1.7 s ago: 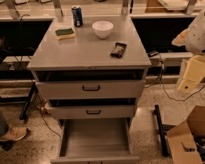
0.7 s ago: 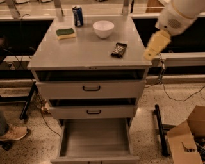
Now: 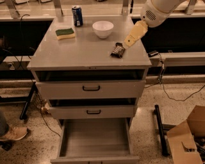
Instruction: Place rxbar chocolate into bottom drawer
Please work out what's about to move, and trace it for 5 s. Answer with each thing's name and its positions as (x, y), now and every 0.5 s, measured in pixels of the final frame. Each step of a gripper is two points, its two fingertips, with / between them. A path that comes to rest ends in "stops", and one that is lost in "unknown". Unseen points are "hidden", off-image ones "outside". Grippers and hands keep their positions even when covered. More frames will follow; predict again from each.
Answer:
black rxbar chocolate bar: (119, 50) (119, 50) (119, 50) (119, 50) (119, 50) (119, 50) (119, 50) (117, 50) (115, 51) (116, 46) (111, 48)
robot gripper with yellow fingers: (125, 48)/(143, 18) (120, 48)/(141, 19) (112, 51)/(139, 27) (103, 54)/(136, 38) (100, 52)/(136, 45) (100, 50)/(135, 51) (102, 51)/(132, 54) (106, 52)/(125, 54) (109, 52)/(121, 53) (109, 47)/(123, 47) (104, 51)/(114, 49)

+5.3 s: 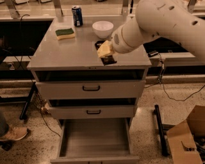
black rxbar chocolate bar: (105, 53) (99, 56) (95, 76) (90, 104) (89, 118) (88, 124) (86, 136) (85, 138) (85, 139) (86, 136) (85, 134)
robot gripper with yellow fingers: (99, 56)/(105, 52) (93, 59)/(99, 56) (89, 79)/(94, 76) (85, 107)/(90, 104) (83, 121)/(89, 117) (83, 128)/(88, 124) (81, 141)/(86, 137) (80, 142)/(85, 138) (81, 144)/(85, 140) (82, 140)/(86, 136) (82, 138)/(86, 134)

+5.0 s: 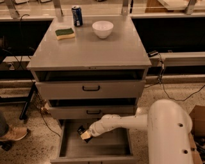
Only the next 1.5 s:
black rxbar chocolate bar: (85, 134) (84, 137) (83, 140) (83, 143)
robot gripper with yellow fingers: (82, 138)/(86, 134) (80, 140)/(85, 135) (79, 143)/(84, 135) (78, 144)/(83, 136)

